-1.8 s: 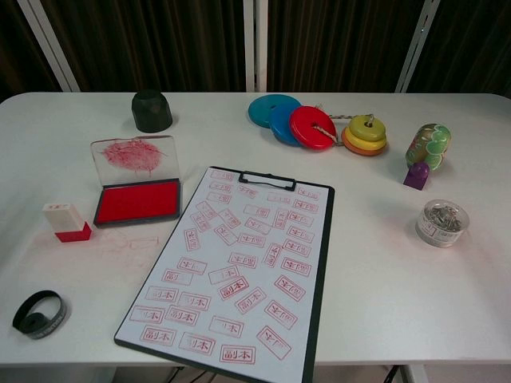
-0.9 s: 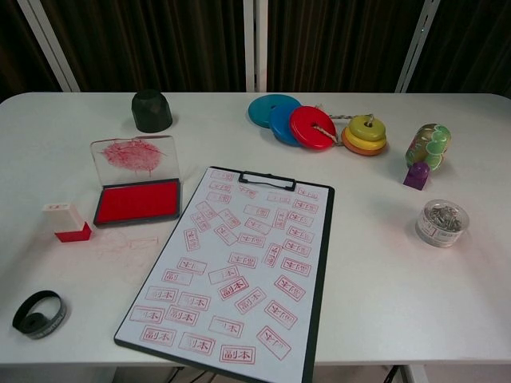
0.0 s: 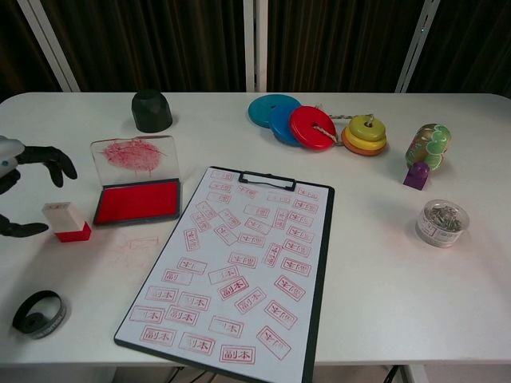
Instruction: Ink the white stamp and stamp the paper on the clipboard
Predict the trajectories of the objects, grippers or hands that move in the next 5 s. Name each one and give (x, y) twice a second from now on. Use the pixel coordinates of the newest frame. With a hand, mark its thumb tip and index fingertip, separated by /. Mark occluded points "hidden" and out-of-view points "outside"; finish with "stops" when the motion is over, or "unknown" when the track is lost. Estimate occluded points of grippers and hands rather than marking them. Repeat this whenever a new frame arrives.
white stamp with red base: (67, 222) (67, 222) (67, 220) (72, 220) (73, 220) (72, 218) (86, 194) (113, 180) (137, 183) (134, 188) (136, 187)
left robot hand: (46, 227)/(60, 185) (58, 224)/(58, 199) (57, 220)/(50, 203) (66, 220)/(63, 203) (71, 222)/(68, 204) (75, 220)/(66, 203) (89, 195)/(78, 180) (117, 178)/(103, 165) (143, 181)/(131, 167) (141, 188)/(129, 173) (141, 185)/(129, 171)

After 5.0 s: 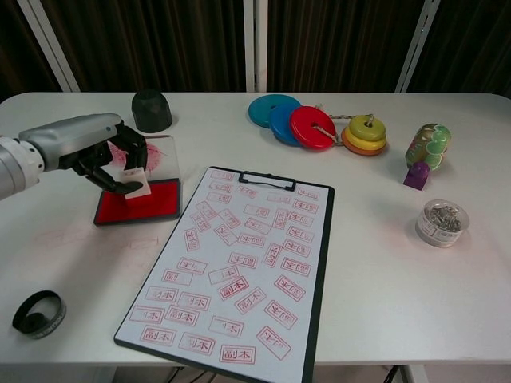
white stamp with red base: (136, 187) (151, 208) (184, 223) (209, 235) (209, 238) (208, 240) (208, 240) (206, 238) (166, 206) (82, 182) (42, 202)
left robot hand: (141, 185)/(129, 171) (155, 207)/(145, 189) (189, 224)/(178, 206) (216, 237)/(203, 218) (216, 238)/(203, 221) (216, 241)/(202, 224) (215, 242)/(202, 224) (213, 240)/(201, 221) (172, 208)/(160, 188) (87, 182)/(73, 163) (48, 200)/(34, 183)

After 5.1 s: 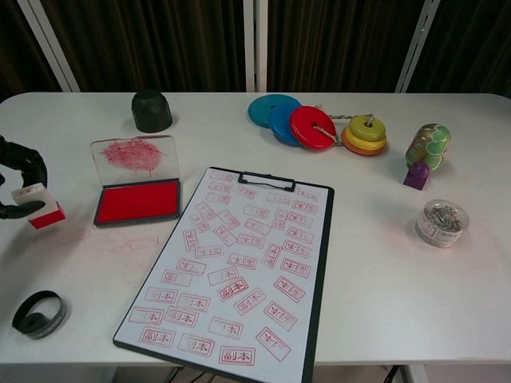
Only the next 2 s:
white stamp with red base: (38, 206) (38, 216) stops
left robot hand: (44, 204)/(30, 188) (43, 214)/(29, 199) (43, 217)/(36, 198) (31, 209)/(33, 185) (14, 194)/(22, 167)

